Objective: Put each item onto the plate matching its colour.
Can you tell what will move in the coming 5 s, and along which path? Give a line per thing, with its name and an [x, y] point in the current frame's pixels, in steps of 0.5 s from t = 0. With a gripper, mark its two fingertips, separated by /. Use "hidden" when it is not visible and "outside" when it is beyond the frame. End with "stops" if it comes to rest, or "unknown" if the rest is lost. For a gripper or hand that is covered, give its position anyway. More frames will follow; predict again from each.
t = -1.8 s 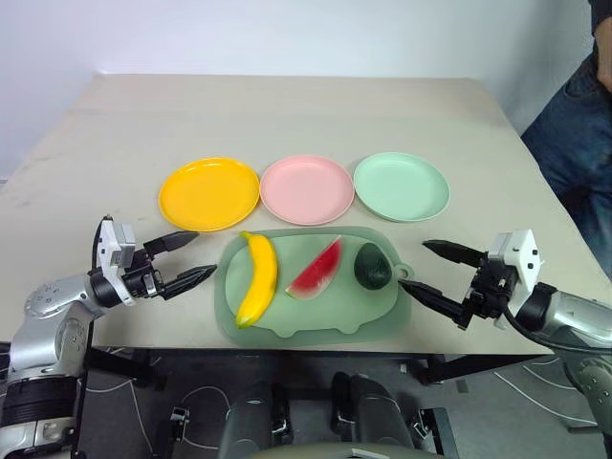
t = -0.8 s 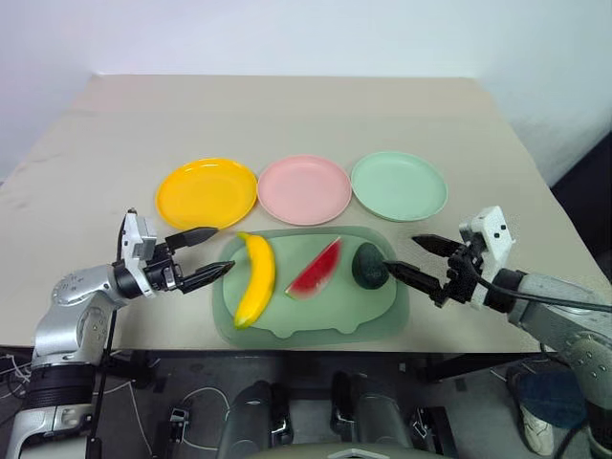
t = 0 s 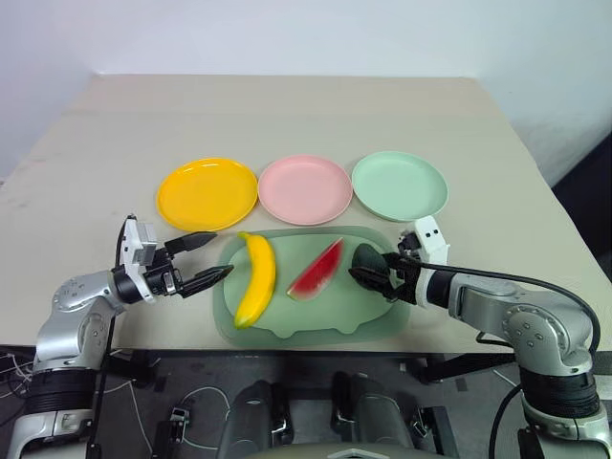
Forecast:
dark green avocado: [370, 266] [395, 232] [409, 202] [404, 186] stops
left gripper: [218, 233]/[234, 266] [223, 228]/[240, 263] [228, 223]/[244, 259] [233, 222]/[248, 259] [236, 227]/[251, 265] [237, 224]/[252, 261] [239, 223]/[255, 260] [238, 226]/[255, 263] [238, 224]/[256, 260] [244, 216]/[261, 253] [247, 213]/[265, 251]
right gripper: [375, 256]/[348, 271] [399, 226]/[373, 242] [413, 198]/[389, 213] [408, 182]/[384, 194] [404, 173]/[378, 188] [374, 189]/[357, 222] [319, 225]/[326, 269] [289, 251]/[312, 292] [289, 264]/[309, 291] [292, 266]/[307, 285] [293, 266]/[314, 292]

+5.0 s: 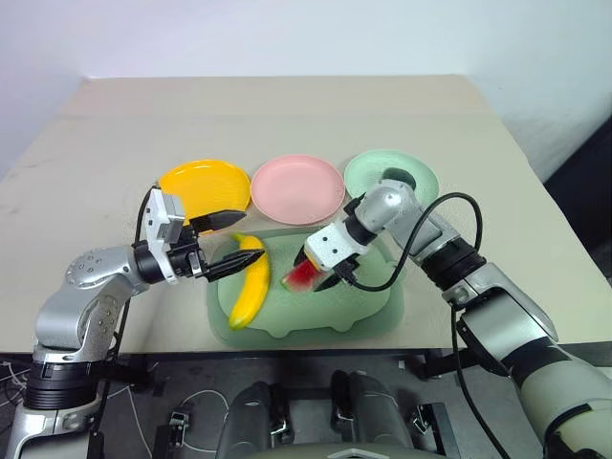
red watermelon slice: [309, 270] [307, 268] [305, 267] [298, 244] [286, 204] [282, 189] [288, 188] [294, 188] [297, 190] [300, 191] [304, 191]
left gripper: [247, 213]/[265, 251] [243, 215]/[262, 252] [240, 217]/[259, 253] [234, 218]/[253, 255] [221, 226]/[242, 261] [214, 231]/[235, 266] [215, 230]/[236, 265] [219, 231]/[241, 266] [224, 236]/[247, 269] [236, 235]/[263, 263] [247, 240]/[277, 262]
right gripper: [293, 266]/[314, 292] [294, 263]/[313, 288] [295, 261]/[312, 284] [289, 237]/[302, 263] [285, 200]/[289, 223] [282, 180]/[283, 208] [296, 155]/[288, 189] [317, 160]/[302, 197] [335, 194]/[318, 231] [347, 217]/[328, 255] [352, 220]/[332, 258]

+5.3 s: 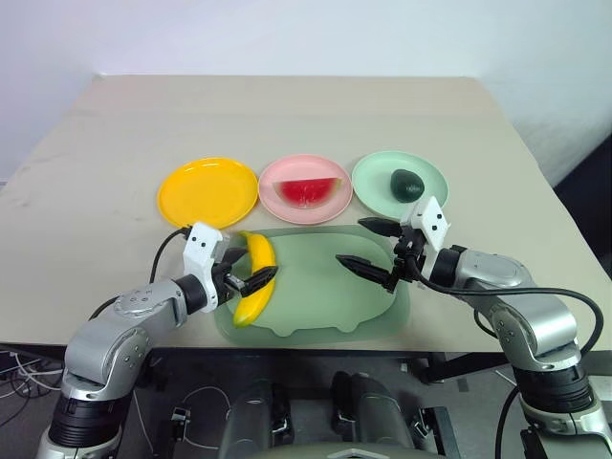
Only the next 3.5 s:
yellow banana: [259, 278] [265, 272] [235, 220] [194, 157] [206, 174] [227, 181] [218, 184] [212, 186]
left gripper: [250, 249]/[278, 268] [262, 256]/[286, 272] [238, 215]/[257, 222] [200, 159]/[216, 157] [204, 171]/[223, 168] [195, 179]/[229, 176] [175, 191]/[207, 202] [164, 198]/[194, 222]

